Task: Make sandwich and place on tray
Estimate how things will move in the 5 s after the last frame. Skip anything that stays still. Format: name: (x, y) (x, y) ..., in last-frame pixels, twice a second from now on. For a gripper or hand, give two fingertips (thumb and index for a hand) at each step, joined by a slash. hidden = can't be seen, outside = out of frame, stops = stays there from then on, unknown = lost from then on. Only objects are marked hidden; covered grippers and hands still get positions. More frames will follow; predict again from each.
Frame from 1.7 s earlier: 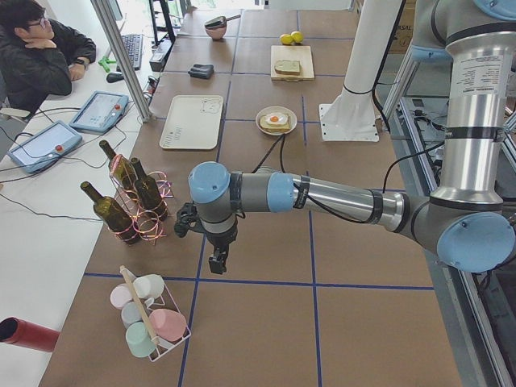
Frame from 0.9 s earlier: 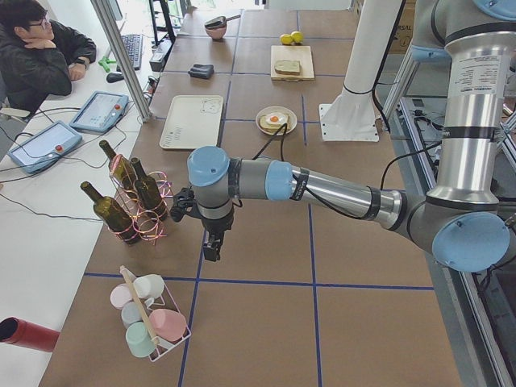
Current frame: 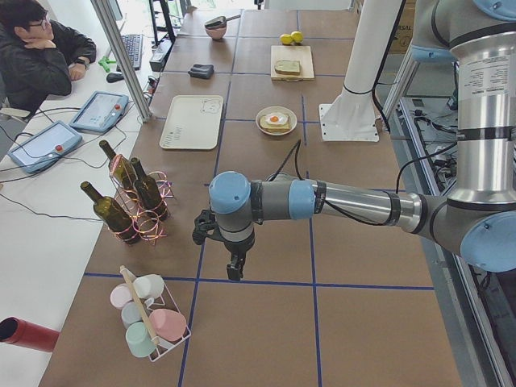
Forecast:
plain bread slice: (288, 67) (288, 67) (288, 67) (288, 67) (288, 67) (288, 67) (288, 67) (288, 67) (288, 67) (285, 68) (281, 75)
human hand on the left: (37, 42)/(23, 42) (37, 42)/(23, 42) (37, 42)/(23, 42) (37, 42)/(23, 42) (37, 42)/(23, 42) (37, 42)/(23, 42) (35, 42)/(20, 42) (31, 42)/(17, 42) (30, 42)/(16, 42) (37, 45)/(29, 46) (51, 49)/(53, 52)
human hand on the right: (69, 71)/(72, 80) (69, 71)/(72, 80) (69, 71)/(72, 80) (69, 71)/(72, 80) (69, 71)/(72, 80) (69, 71)/(72, 80) (72, 69)/(75, 77) (77, 65)/(81, 73) (79, 66)/(83, 74) (73, 52)/(75, 55) (64, 25)/(61, 21)
robot's right gripper: (261, 14)/(258, 9) (262, 26)/(261, 22) (270, 40)/(270, 37) (281, 52)/(280, 49) (285, 62)/(284, 59) (287, 65)/(286, 62) (288, 66)/(288, 64) (289, 67)/(288, 66) (288, 65)/(288, 65) (287, 61)/(287, 60) (277, 71)/(277, 71)

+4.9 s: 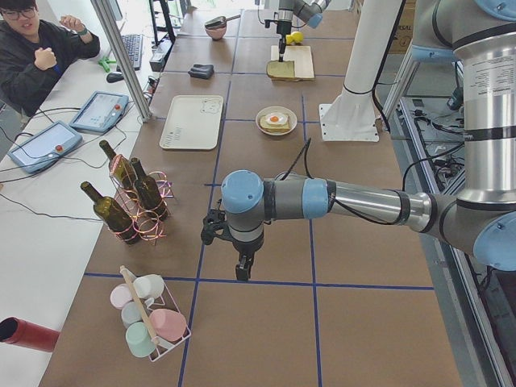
plain bread slice: (281, 70) (279, 88) (277, 106) (276, 116) stops
human hand on the left: (48, 49)/(51, 52) (56, 49)/(60, 52) (63, 48)/(68, 53) (69, 46)/(74, 52) (70, 42)/(76, 48) (79, 47)/(85, 52) (91, 55)/(97, 60) (58, 64)/(61, 70) (35, 97)/(34, 104) (28, 124)/(24, 132) (31, 121)/(26, 128)
human hand on the right: (64, 24)/(60, 20) (64, 26)/(61, 21) (64, 28)/(61, 23) (64, 33)/(60, 29) (62, 42)/(59, 42) (58, 43)/(54, 42) (53, 42)/(49, 38) (54, 26)/(49, 22) (49, 19)/(44, 14) (43, 19)/(38, 13) (42, 19)/(37, 12)
robot's left gripper: (246, 276)/(254, 247) (245, 275)/(254, 246) (245, 274)/(253, 245) (245, 274)/(253, 245) (244, 274)/(253, 245) (232, 265)/(242, 237) (208, 258)/(224, 232) (204, 238)/(222, 214) (219, 192)/(231, 171) (241, 161)/(246, 141) (264, 143)/(265, 127)
robot's right gripper: (281, 66)/(281, 66) (274, 88)/(274, 88) (275, 108)/(275, 108) (275, 111)/(275, 110) (271, 108)/(270, 105) (252, 83)/(251, 76) (241, 54)/(236, 46) (245, 26)/(240, 20) (257, 13)/(254, 7) stops

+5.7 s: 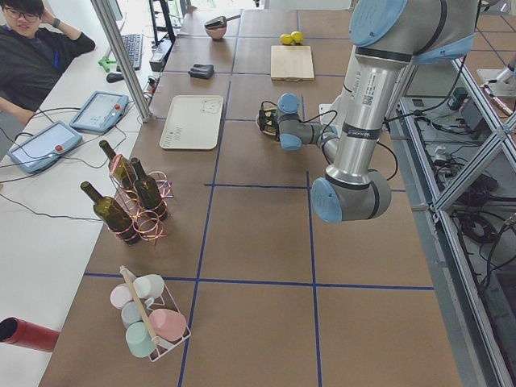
plain bread slice: (276, 117) (276, 117) (276, 117) (276, 117) (276, 116) (275, 115) (272, 113) (248, 107) (223, 104) (200, 106) (196, 111)
round white plate: (276, 121) (276, 121) (276, 121) (276, 121) (276, 120) (275, 119) (272, 117) (248, 111) (223, 108) (200, 110) (196, 115)
bread slice with fried egg: (275, 121) (275, 121) (275, 121) (275, 121) (275, 120) (275, 120) hidden hidden (223, 108) (200, 110) (196, 115)
robot's left gripper: (277, 140)/(276, 128) (277, 136)/(277, 130) (278, 136)/(278, 130) (278, 137)/(278, 132) (278, 138)/(278, 133) (278, 136)/(278, 135) (275, 133)/(275, 132) (254, 129)/(254, 128) (224, 124)/(224, 123) (201, 121)/(202, 120) (191, 125)/(191, 124)

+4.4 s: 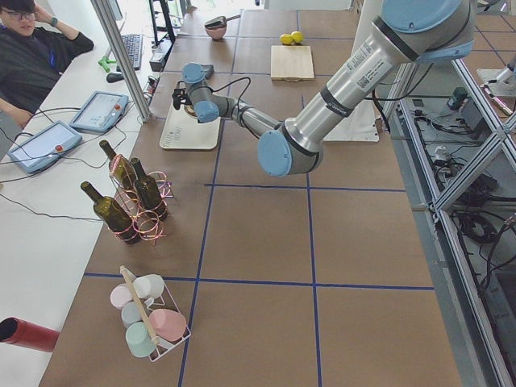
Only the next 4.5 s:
plain bread slice: (201, 106) (196, 110) (192, 115) stops
round white plate: (201, 110) (196, 115) (192, 120) stops
bread slice with fried egg: (201, 110) (196, 115) (192, 120) stops
robot's left gripper: (204, 121)/(204, 121) (192, 124)/(192, 123) (188, 131)/(188, 130) (188, 134)/(189, 124) (184, 132)/(188, 116) (186, 140)/(193, 124) (183, 172)/(196, 155) (201, 236)/(213, 213) (224, 272)/(232, 244) (223, 278)/(229, 248)

